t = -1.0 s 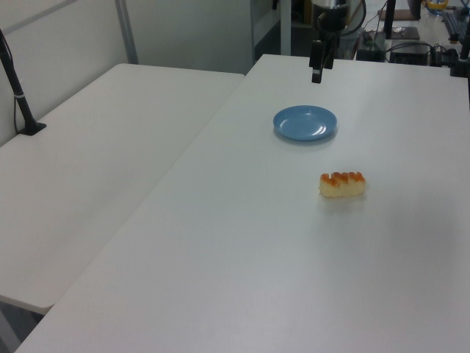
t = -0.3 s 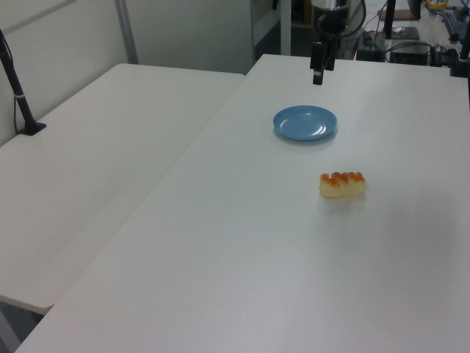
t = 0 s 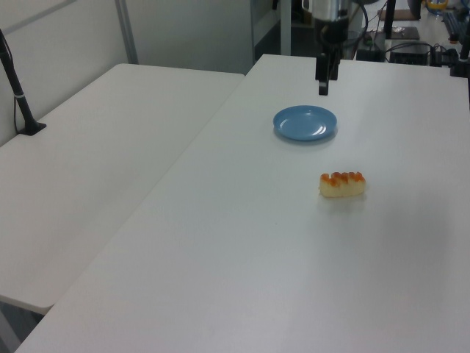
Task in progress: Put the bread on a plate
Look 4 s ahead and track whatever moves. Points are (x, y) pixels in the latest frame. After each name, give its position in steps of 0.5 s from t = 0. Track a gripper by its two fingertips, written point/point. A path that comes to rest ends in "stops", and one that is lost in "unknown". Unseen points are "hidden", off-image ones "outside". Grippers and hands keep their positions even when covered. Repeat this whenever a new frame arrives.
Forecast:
toasted bread loaf: (342, 185) (342, 185) (342, 185) (342, 184) (328, 164) (310, 115) (305, 118) (300, 121) (297, 124)
gripper: (333, 81)/(324, 95) (346, 123)/(347, 139) (345, 154)/(352, 172) (339, 179)/(345, 201) (325, 167)/(326, 175) (308, 117)/(305, 124) (302, 116)/(298, 122) (303, 106)/(293, 122) (312, 83)/(301, 98)

